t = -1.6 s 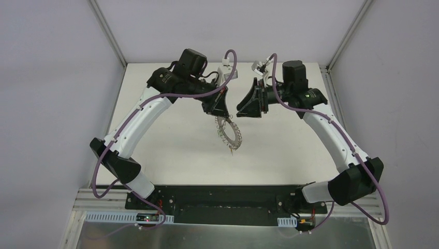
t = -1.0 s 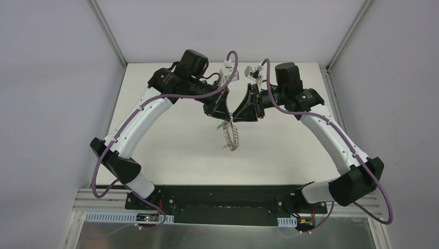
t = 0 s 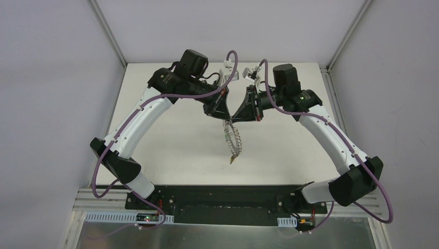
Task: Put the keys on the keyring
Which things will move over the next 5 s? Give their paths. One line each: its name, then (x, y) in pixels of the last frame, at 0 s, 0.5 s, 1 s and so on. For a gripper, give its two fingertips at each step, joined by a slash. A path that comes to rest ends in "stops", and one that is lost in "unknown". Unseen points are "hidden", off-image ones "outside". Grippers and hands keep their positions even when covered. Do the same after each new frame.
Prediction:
key with green tag: (225, 126) (225, 127) (226, 127) (226, 128) hidden hidden (225, 126) (226, 126) (226, 127) (227, 127) (235, 128)
key with yellow tag: (233, 159) (234, 157) (235, 155) (237, 153) (233, 152) (229, 152) (229, 149) (231, 151) (232, 153) (233, 154) (230, 150)

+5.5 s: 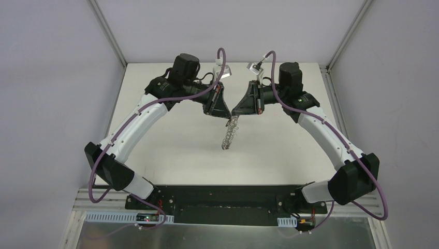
large metal keyring with small rings: (230, 131) (225, 129) (230, 140) (231, 144) (231, 144) (231, 144) (231, 144) (231, 144) (228, 137) (226, 127) (223, 117)
key with green tag: (228, 125) (217, 123) (223, 131) (226, 134) (225, 135) (224, 136) (223, 137) (222, 138) (224, 131) (226, 122) (228, 113)
key with yellow tag: (226, 147) (222, 145) (232, 157) (233, 160) (231, 161) (229, 162) (231, 159) (234, 157) (230, 150) (225, 141) (219, 132)
robot's left gripper: (232, 115)/(233, 116) (226, 113)/(227, 114) (228, 123)/(228, 124) (231, 127)/(231, 128) (231, 128)/(231, 128) (230, 128)/(231, 128) (230, 127)/(230, 128) (230, 127)/(230, 127) (229, 122)/(230, 122) (224, 102)/(227, 105) (224, 94)/(227, 96)
robot's right gripper: (232, 113)/(232, 113) (232, 123)/(232, 120) (233, 120)/(233, 113) (230, 126)/(229, 122) (230, 126)/(229, 124) (230, 126)/(229, 125) (229, 128)/(229, 126) (229, 128)/(229, 127) (228, 123)/(228, 123) (227, 111)/(227, 111) (226, 100)/(226, 100)

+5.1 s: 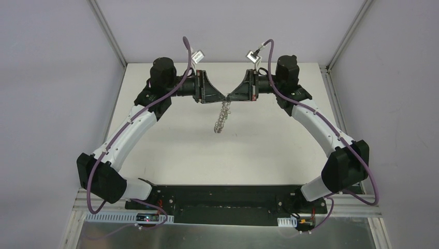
large metal keyring with small rings: (222, 116) (223, 114) (224, 114) (227, 114) (226, 119) (223, 134) (222, 135) (224, 136) (226, 139) (226, 127) (225, 128)
key with green tag: (228, 111) (228, 111) (225, 112) (221, 114) (228, 116) (214, 137) (211, 133) hidden hidden (219, 122) (224, 124)
key with yellow tag: (218, 131) (217, 132) (219, 132) (222, 133) (226, 136) (229, 150) (223, 149) (222, 151) (230, 159) (223, 143) (223, 145)
robot's left gripper: (224, 95)/(226, 97) (225, 95)/(226, 96) (225, 94)/(226, 94) (227, 95)/(227, 95) (225, 100)/(225, 101) (222, 117)/(223, 118) (224, 119)/(224, 119) (225, 118)/(225, 119) (225, 119)/(225, 119) (223, 113)/(224, 116) (224, 114)/(225, 116)
robot's right gripper: (226, 98)/(226, 98) (228, 96)/(228, 96) (228, 95)/(228, 95) (228, 96)/(228, 96) (230, 100)/(230, 100) (229, 112)/(229, 109) (226, 119)/(225, 116) (224, 121)/(224, 119) (224, 120)/(224, 120) (225, 112)/(225, 112) (226, 110)/(226, 110)

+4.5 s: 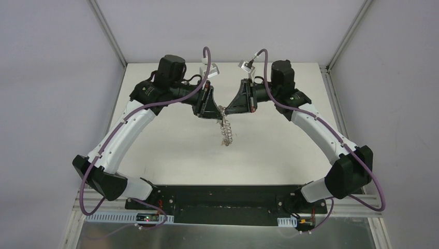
large metal keyring with small rings: (226, 127) (225, 128) (224, 129) (225, 125) (226, 126) (226, 128) (226, 129) (226, 130) (226, 129) (226, 133) (225, 138)
key with green tag: (219, 122) (224, 124) (230, 127) (231, 120) hidden hidden hidden hidden (227, 124) (220, 132) (214, 140)
key with yellow tag: (223, 143) (223, 145) (224, 148) (223, 141) (224, 146) (225, 147) (226, 148) (226, 148) (223, 145) (225, 151) (227, 157)
robot's left gripper: (223, 113)/(224, 116) (224, 114)/(225, 116) (224, 115)/(225, 116) (223, 118)/(224, 119) (216, 114)/(219, 120) (222, 108)/(225, 118) (226, 112)/(228, 117) (226, 113)/(227, 115) (227, 113)/(227, 114) (224, 118)/(225, 119) (225, 124)/(226, 124)
robot's right gripper: (225, 112)/(225, 112) (226, 110)/(226, 110) (226, 109)/(226, 109) (226, 107)/(226, 107) (227, 108)/(227, 108) (227, 110)/(227, 110) (227, 111)/(227, 111) (227, 111)/(227, 111) (228, 112)/(228, 111) (233, 114)/(232, 109) (227, 121)/(226, 117)

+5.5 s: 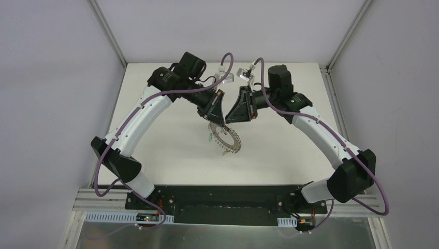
large metal keyring with small rings: (225, 137) (226, 140) (226, 138) (224, 130) (224, 131) (224, 130) (224, 129) (226, 128) stops
key with green tag: (211, 137) (215, 138) (217, 137) hidden (231, 128) (230, 127) hidden hidden hidden (232, 123) (234, 126)
key with yellow tag: (225, 153) (224, 156) (222, 154) (221, 146) (226, 148) (223, 146) (220, 146) (225, 146) (227, 144) stops
robot's left gripper: (226, 124)/(226, 124) (226, 124)/(226, 124) (225, 124)/(226, 125) (221, 118)/(223, 123) (220, 111)/(221, 118) (221, 112)/(222, 116) (222, 115)/(223, 116) (223, 115)/(223, 116) (224, 116)/(225, 117) (222, 112)/(224, 118) (226, 108)/(228, 114)
robot's right gripper: (226, 121)/(225, 119) (225, 122)/(225, 121) (225, 122)/(225, 122) (225, 113)/(225, 113) (224, 111)/(224, 111) (224, 111)/(224, 111) (224, 111)/(224, 111) (225, 108)/(225, 108) (225, 108)/(225, 108) (227, 107)/(227, 107) (228, 111)/(228, 111)

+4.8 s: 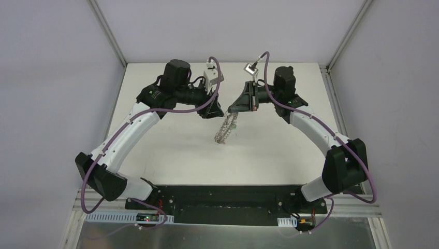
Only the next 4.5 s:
large metal keyring with small rings: (226, 128) (230, 129) (229, 128) (229, 127) (230, 132) (229, 131) (230, 130) (227, 133) (224, 133) (229, 142)
key with green tag: (234, 126) (235, 125) (235, 123) (237, 122) hidden (233, 124) (226, 125) (224, 133) hidden (223, 135)
key with yellow tag: (222, 142) (228, 144) (226, 143) (222, 144) (224, 154) (226, 145) (229, 147) (226, 155) (224, 150) (233, 156)
robot's left gripper: (221, 106)/(225, 113) (228, 109)/(230, 114) (229, 113)/(230, 117) (230, 113)/(231, 115) (230, 115)/(231, 116) (229, 115)/(230, 115) (229, 114)/(229, 115) (228, 114)/(228, 115) (225, 120)/(225, 121) (225, 125)/(226, 126)
robot's right gripper: (228, 110)/(228, 110) (228, 111)/(228, 111) (228, 111)/(228, 111) (229, 111)/(229, 111) (229, 111)/(229, 111) (230, 112)/(230, 112) (230, 112)/(230, 112) (230, 113)/(230, 113) (231, 114)/(231, 112) (226, 126)/(226, 123)

